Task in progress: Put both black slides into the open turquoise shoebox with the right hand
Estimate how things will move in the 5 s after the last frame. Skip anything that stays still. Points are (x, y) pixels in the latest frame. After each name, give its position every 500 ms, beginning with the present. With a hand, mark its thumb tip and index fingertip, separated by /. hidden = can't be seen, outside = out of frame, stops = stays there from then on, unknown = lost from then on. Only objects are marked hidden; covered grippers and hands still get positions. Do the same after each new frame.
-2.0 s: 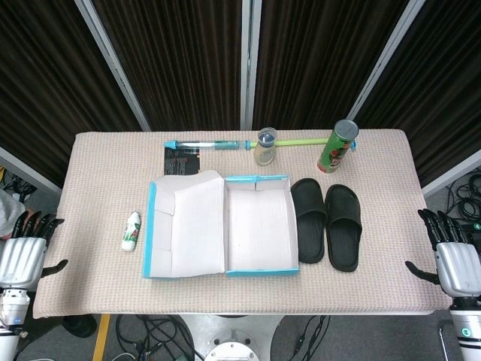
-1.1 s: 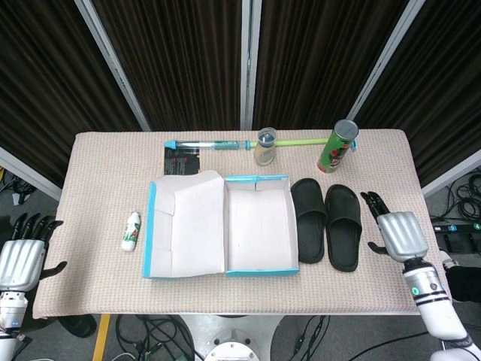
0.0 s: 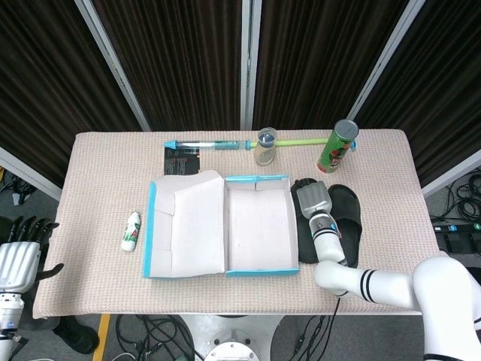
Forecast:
black slide sandal: (309, 220) (309, 220) (309, 226) (307, 214) (307, 209) (279, 222) (244, 221) (231, 222) (229, 223) (232, 227) (232, 227)
right robot hand: (304, 214)/(296, 183) (304, 213)/(301, 185) (304, 215)/(296, 192) (305, 207)/(298, 178) (315, 201)/(302, 171) (289, 208)/(271, 180) (260, 210)/(241, 180) (249, 213)/(230, 182) (247, 218)/(229, 188) (249, 221)/(231, 192) (247, 226)/(230, 180)

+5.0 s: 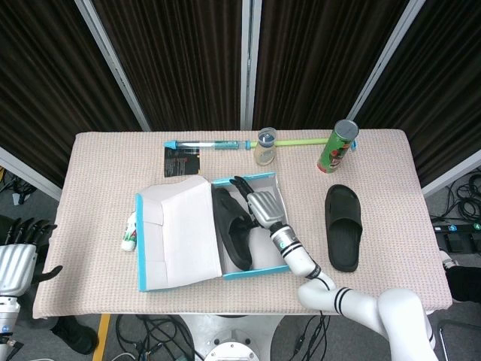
right robot hand: (247, 226)/(230, 180) (244, 229)/(232, 180) (247, 241)/(232, 228) (252, 261)/(236, 241) (256, 262)/(238, 243) (254, 264)/(240, 244) (289, 225)/(271, 185) (341, 218)/(332, 174) (343, 219)/(334, 188) (338, 218)/(331, 188) (335, 217)/(325, 189)

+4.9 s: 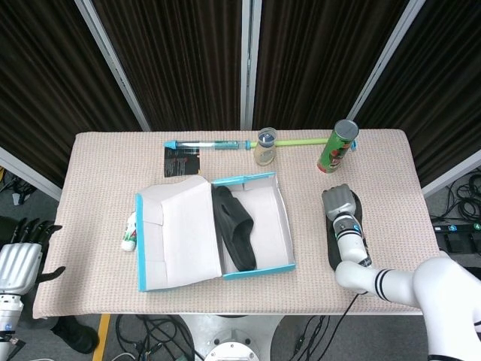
black slide sandal: (344, 229) (326, 214) (299, 205) (264, 211) (250, 214) (250, 217) (251, 220) (253, 221) (253, 221) (254, 222) (258, 226)
right robot hand: (336, 219)/(327, 193) (332, 208)/(318, 174) (314, 198)/(301, 160) (274, 202)/(260, 174) (265, 205)/(250, 174) (264, 210)/(249, 178) (263, 217)/(248, 177) (266, 225)/(250, 179) (265, 225)/(248, 189) (264, 225)/(244, 196) (266, 228)/(248, 202)

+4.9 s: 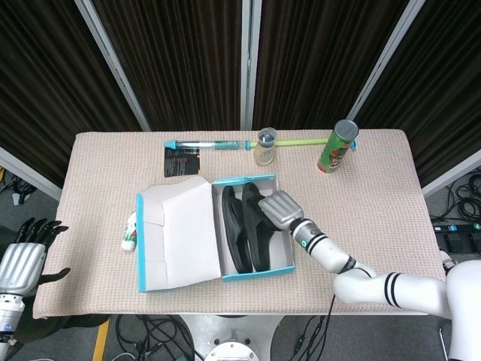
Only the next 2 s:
right robot hand: (266, 228)/(249, 202) (264, 231)/(247, 205) (268, 251)/(249, 225) (270, 253)/(249, 226) (322, 216)/(313, 180)

